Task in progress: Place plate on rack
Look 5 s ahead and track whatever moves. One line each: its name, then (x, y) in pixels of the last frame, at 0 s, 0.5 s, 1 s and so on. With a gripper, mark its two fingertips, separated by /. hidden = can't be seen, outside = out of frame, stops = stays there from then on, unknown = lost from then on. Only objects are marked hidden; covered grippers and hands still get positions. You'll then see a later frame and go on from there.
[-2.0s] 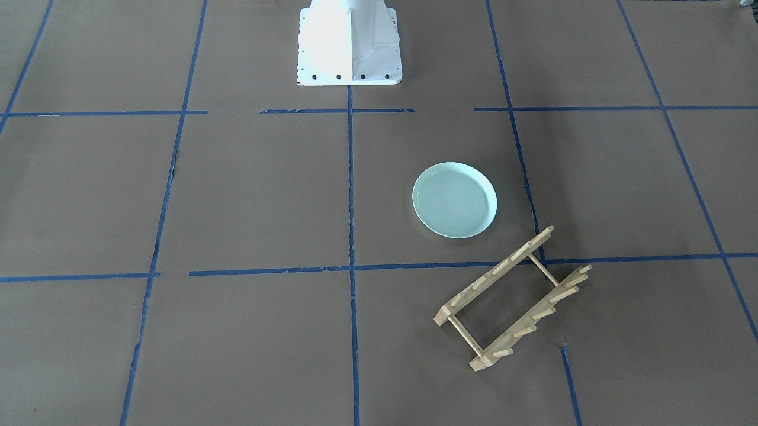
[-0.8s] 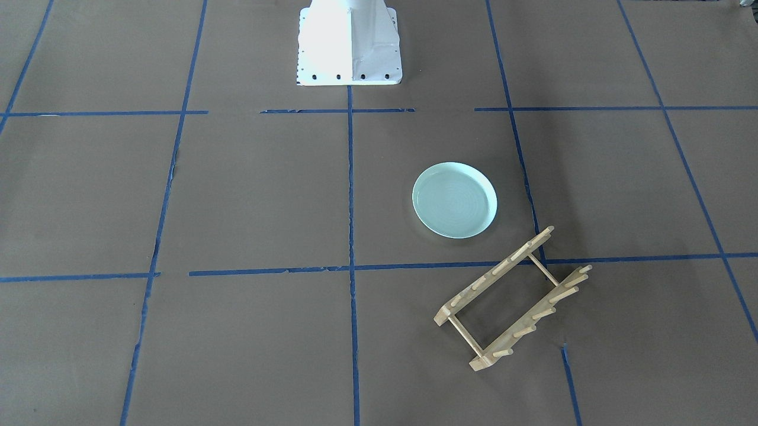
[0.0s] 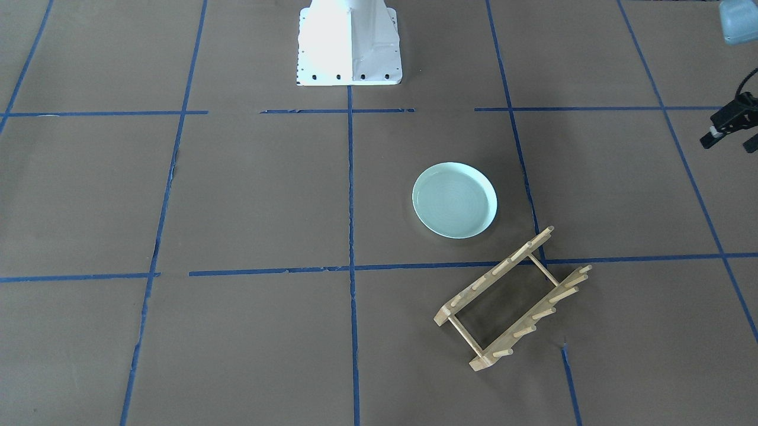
pale mint round plate: (455, 200) (455, 200) (455, 200) (455, 200) (455, 200) (455, 200) (454, 201) (459, 193) (466, 183) (493, 222) (522, 266)
robot's left gripper: (748, 150)/(707, 146) (601, 157)/(564, 158) (486, 182)/(446, 192) (438, 201)/(401, 214) (430, 207)/(397, 218) (424, 212)/(405, 218) (415, 215)/(414, 216) (414, 193)/(413, 193) (422, 177)/(421, 177) (458, 208)/(457, 208) (515, 238)/(514, 238)

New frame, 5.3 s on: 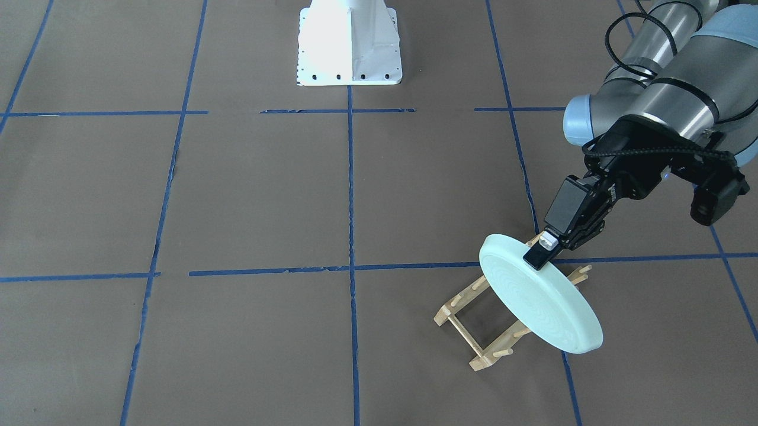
pale mint round plate: (540, 293) (530, 300) (520, 305) (506, 299) (505, 300) (506, 302) (502, 307) (499, 309) stops
robot's left gripper: (529, 266)/(528, 265) (529, 284)/(529, 283) (510, 281)/(509, 280) (496, 273)/(495, 272) (495, 269)/(495, 269) (495, 281)/(494, 281) (495, 289)/(494, 288) (511, 283)/(494, 271) (611, 293)/(582, 292) outside/(713, 266) outside

